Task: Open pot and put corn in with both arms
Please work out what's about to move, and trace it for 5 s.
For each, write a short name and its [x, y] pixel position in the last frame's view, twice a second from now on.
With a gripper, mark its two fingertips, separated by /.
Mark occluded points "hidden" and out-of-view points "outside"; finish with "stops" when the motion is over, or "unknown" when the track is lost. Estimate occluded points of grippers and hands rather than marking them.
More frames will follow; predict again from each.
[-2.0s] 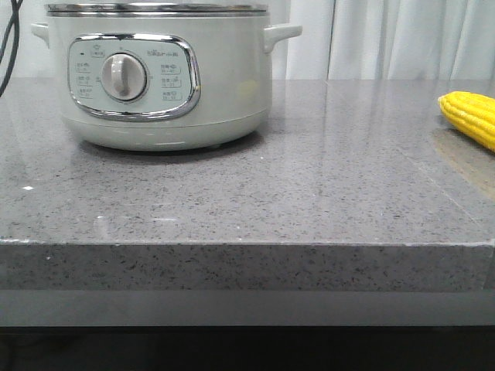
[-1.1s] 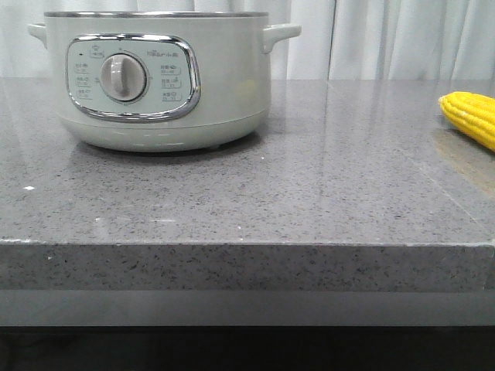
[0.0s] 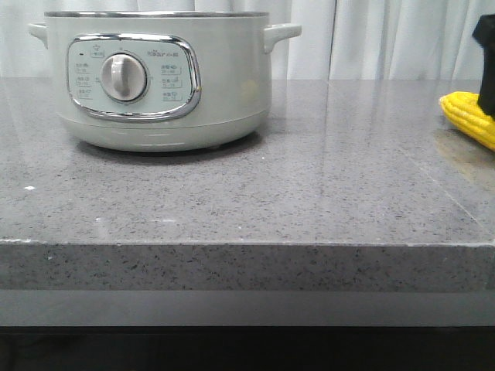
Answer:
yellow corn cob: [478, 121] [478, 120] [481, 93] hidden hidden hidden hidden [178, 26] hidden hidden hidden
robot's right gripper: outside [488, 122]/outside outside outside outside outside outside [189, 37]/[218, 32] [186, 31]/[222, 26] outside outside

